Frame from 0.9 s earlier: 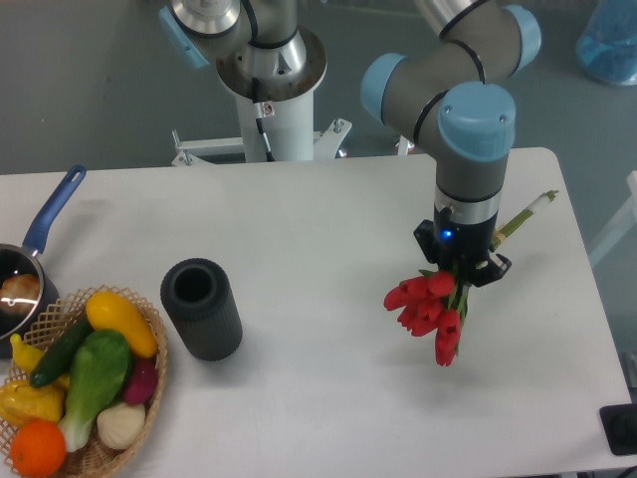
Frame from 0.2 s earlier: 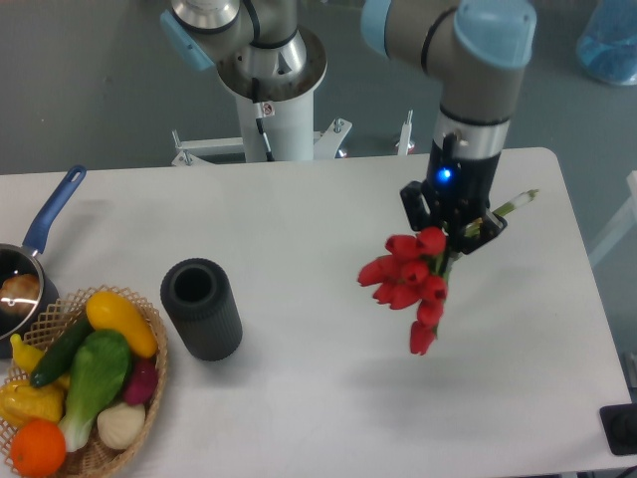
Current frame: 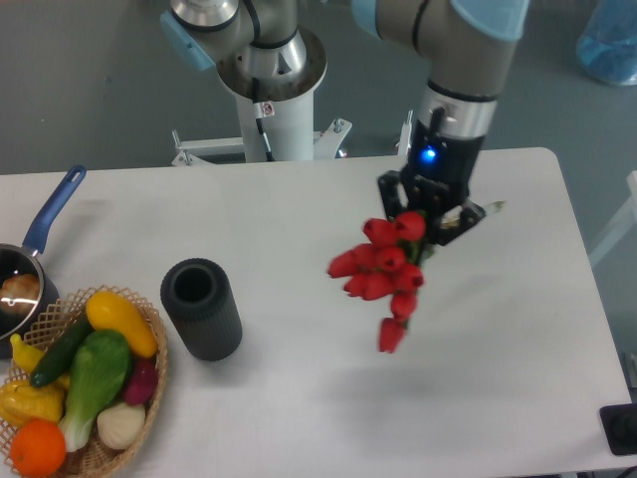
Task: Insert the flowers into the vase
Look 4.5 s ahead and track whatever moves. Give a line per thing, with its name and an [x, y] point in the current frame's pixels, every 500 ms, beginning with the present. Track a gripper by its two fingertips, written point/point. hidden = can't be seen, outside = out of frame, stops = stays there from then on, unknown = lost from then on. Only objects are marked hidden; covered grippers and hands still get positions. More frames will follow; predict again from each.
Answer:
red tulip bouquet: [391, 267] [290, 244] [213, 221] [198, 201] [185, 194] [174, 204] [170, 226] [169, 254] [169, 273] [173, 277]
gripper: [412, 258]/[412, 258] [302, 246]/[302, 246] [231, 244]/[231, 244] [198, 223]/[198, 223] [185, 215]/[185, 215] [168, 226]/[168, 226] [169, 243]/[168, 241] [177, 276]/[173, 268] [204, 301]/[169, 244] [234, 302]/[195, 250]

